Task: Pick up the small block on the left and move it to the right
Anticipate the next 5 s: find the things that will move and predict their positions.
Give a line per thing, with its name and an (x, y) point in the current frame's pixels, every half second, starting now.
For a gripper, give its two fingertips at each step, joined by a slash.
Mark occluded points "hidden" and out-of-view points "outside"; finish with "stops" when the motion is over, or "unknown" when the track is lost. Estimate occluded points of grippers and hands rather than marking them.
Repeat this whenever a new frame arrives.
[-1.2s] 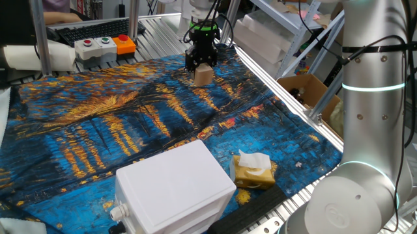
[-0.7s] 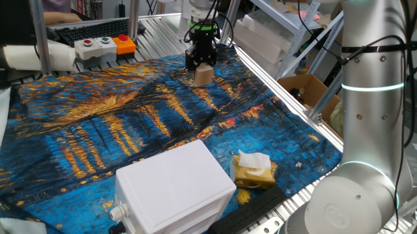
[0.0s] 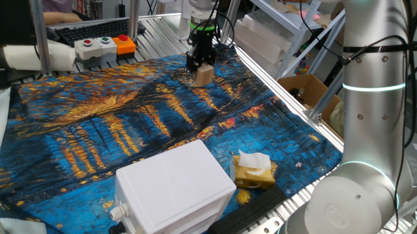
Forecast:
small wooden block: (205, 75) (205, 75) (201, 78) (196, 80) (193, 83) (191, 86) (189, 92) (186, 95) (177, 96) (168, 97) (162, 97)
gripper: (194, 80)/(205, 75) (194, 80)/(205, 76) (190, 84)/(201, 79) (185, 85)/(198, 81) (183, 88)/(196, 84) (181, 92)/(195, 88) (179, 97)/(193, 93) (175, 99)/(190, 96) (166, 100)/(182, 98) (158, 101)/(175, 99) (152, 102)/(169, 101)

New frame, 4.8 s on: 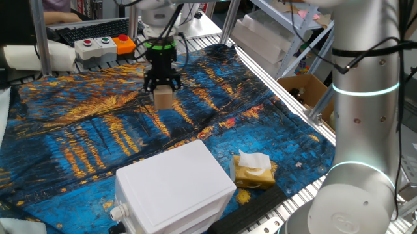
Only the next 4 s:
small wooden block: (163, 98) (158, 96) (152, 93) (149, 91) (149, 91) (155, 100) (160, 107) stops
gripper: (154, 102)/(170, 100) (147, 99)/(164, 98) (144, 98)/(160, 97) (141, 94)/(157, 94) stops

